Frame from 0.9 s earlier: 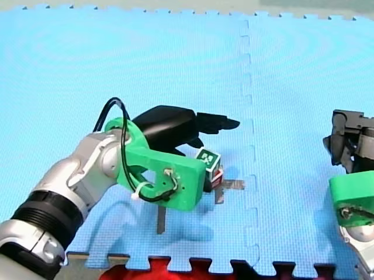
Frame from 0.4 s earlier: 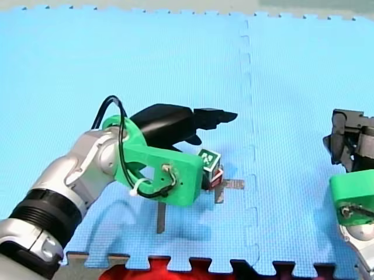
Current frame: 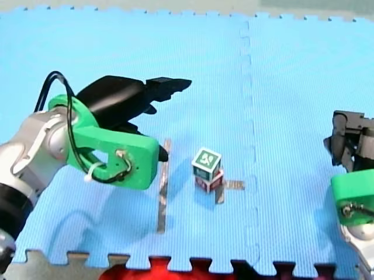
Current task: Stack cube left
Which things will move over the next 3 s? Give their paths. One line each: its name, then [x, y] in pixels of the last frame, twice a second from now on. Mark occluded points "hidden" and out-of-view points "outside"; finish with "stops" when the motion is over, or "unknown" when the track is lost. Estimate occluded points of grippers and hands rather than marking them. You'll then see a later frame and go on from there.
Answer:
robot's left hand: [166, 132] [141, 135] [127, 137] [135, 128] [137, 115] [143, 119] [150, 117]
robot's right hand: [319, 129] [321, 129] [328, 132] [342, 136] [343, 140] [337, 138] [335, 138]

